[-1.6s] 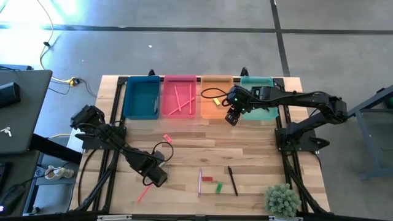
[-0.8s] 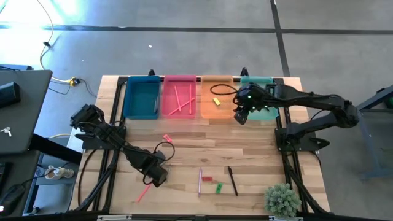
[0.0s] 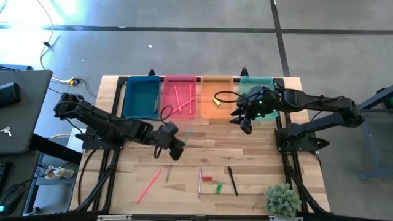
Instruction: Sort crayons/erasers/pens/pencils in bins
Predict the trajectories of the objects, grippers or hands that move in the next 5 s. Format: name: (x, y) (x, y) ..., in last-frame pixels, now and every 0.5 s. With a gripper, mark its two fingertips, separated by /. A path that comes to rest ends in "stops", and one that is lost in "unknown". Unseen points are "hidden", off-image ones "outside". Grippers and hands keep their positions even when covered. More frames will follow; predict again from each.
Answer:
light teal pen: (187, 138) (194, 129) (201, 119) (203, 117) (203, 117) (204, 118) hidden hidden hidden hidden hidden
robot's left gripper: (185, 143)/(185, 144) (200, 128)/(200, 128) (203, 121)/(203, 121) (203, 121)/(203, 121) (203, 121)/(203, 121) (203, 121)/(203, 121) (197, 124)/(198, 126) (190, 127)/(192, 129) (187, 127)/(189, 129) (184, 119)/(186, 122) (183, 112)/(185, 115)
robot's right gripper: (230, 122)/(231, 116) (225, 122)/(226, 115) (213, 114)/(213, 107) (202, 117)/(203, 110) (201, 114)/(201, 113) (202, 114)/(202, 114) (213, 113)/(214, 112) (228, 100)/(229, 100) (238, 87)/(238, 86) (247, 79)/(247, 79) (251, 92)/(251, 92)

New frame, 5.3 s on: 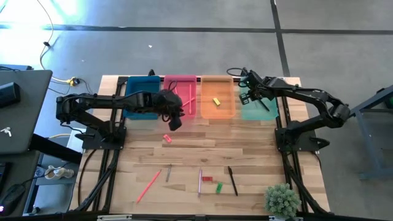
robot's left gripper: (184, 112)/(184, 115) (184, 111)/(184, 115) (178, 113)/(179, 120) (173, 125)/(173, 131) (172, 132)/(171, 138) (169, 134)/(166, 140) (168, 137)/(165, 142) (169, 136)/(166, 142) (168, 139)/(167, 140) (181, 135)/(180, 137) (207, 108)/(207, 110)

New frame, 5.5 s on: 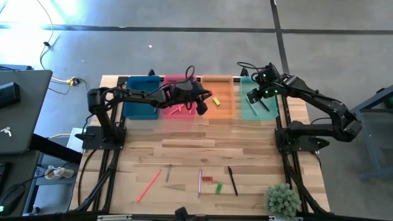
pink eraser: (209, 93) (207, 99) (204, 102) (205, 105) (206, 108) stops
robot's left gripper: (211, 93)/(212, 95) (208, 99)/(209, 101) (204, 104)/(205, 105) (204, 102)/(206, 106) (199, 92)/(202, 98) (182, 88)/(184, 94) (173, 89)/(176, 95) (168, 96)/(172, 102) (159, 110)/(163, 115) (161, 117)/(165, 122) (160, 115)/(165, 120)
robot's right gripper: (252, 95)/(256, 93) (251, 95)/(256, 93) (248, 97)/(252, 95) (239, 103)/(242, 100) (233, 118)/(236, 115) (226, 128)/(229, 126) (220, 127)/(222, 125) (222, 136)/(225, 133) (230, 152)/(234, 148) (230, 163)/(234, 160) (228, 168)/(232, 165)

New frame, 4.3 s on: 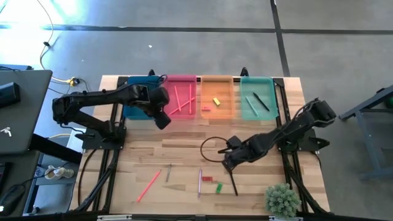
black pen: (233, 180) (233, 180) (233, 180) (233, 180) (236, 179) (240, 177) (239, 171) (243, 152) (250, 124) (255, 105) (257, 100)
robot's left gripper: (160, 115)/(165, 120) (161, 116)/(165, 122) (161, 115)/(165, 120) (161, 115)/(165, 120) (161, 115)/(165, 120) (161, 115)/(165, 120) (161, 115)/(165, 120) (161, 114)/(165, 120) (163, 113)/(167, 118) (173, 108)/(177, 113) (179, 105)/(182, 110)
robot's right gripper: (230, 159)/(235, 155) (228, 166)/(233, 163) (228, 170)/(233, 167) (228, 171)/(232, 168) (231, 168)/(233, 167) (235, 167)/(236, 166) (232, 164)/(233, 163) (234, 143)/(235, 142) (243, 113)/(245, 112) (257, 89)/(259, 88) (263, 84)/(265, 84)

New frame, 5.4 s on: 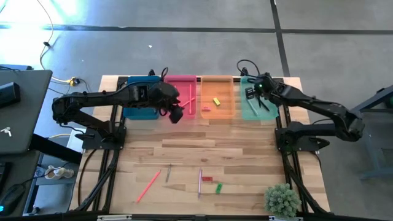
black pen: (259, 96) (258, 98) (257, 101) (256, 104) stops
coral pink pencil: (149, 187) (149, 187) (149, 187) (149, 187) (149, 187) (149, 187) (149, 187) (149, 187) (151, 180) (157, 159) (164, 132)
robot's left gripper: (181, 103)/(184, 108) (178, 106)/(183, 110) (171, 122)/(176, 126) (156, 143)/(162, 146) (147, 161)/(153, 164) (148, 175)/(154, 178) (148, 180)/(154, 183) (145, 183)/(149, 185) (148, 182)/(148, 182) (160, 156)/(160, 156) (174, 122)/(174, 122)
robot's right gripper: (257, 85)/(258, 85) (257, 85)/(259, 85) (254, 92)/(256, 91) (252, 96)/(254, 94) (250, 96)/(255, 93) (245, 80)/(250, 78) (246, 75)/(251, 73) (247, 75)/(252, 72) (247, 75)/(252, 72) (246, 75)/(251, 73) (240, 80)/(244, 77)

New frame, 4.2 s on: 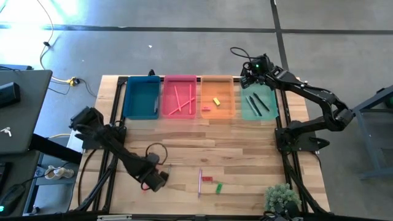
coral pink pencil: (153, 175) (160, 148) (167, 121) (174, 94) stops
robot's left gripper: (152, 175)/(152, 175) (166, 141)/(166, 141) (182, 109)/(182, 109) (182, 94)/(182, 94) (181, 97)/(181, 97) (177, 93)/(179, 94) (178, 91)/(182, 93) (179, 91)/(181, 94) (167, 115)/(170, 118) (160, 138)/(163, 141) (159, 143)/(162, 146)
robot's right gripper: (247, 75)/(252, 72) (244, 77)/(248, 74) (237, 82)/(241, 79) (232, 87)/(237, 84) (230, 90)/(234, 88) (222, 106)/(225, 102) (219, 119)/(222, 114) (218, 132)/(220, 126) (219, 143)/(218, 136) (222, 159)/(219, 152) (222, 175)/(217, 169)

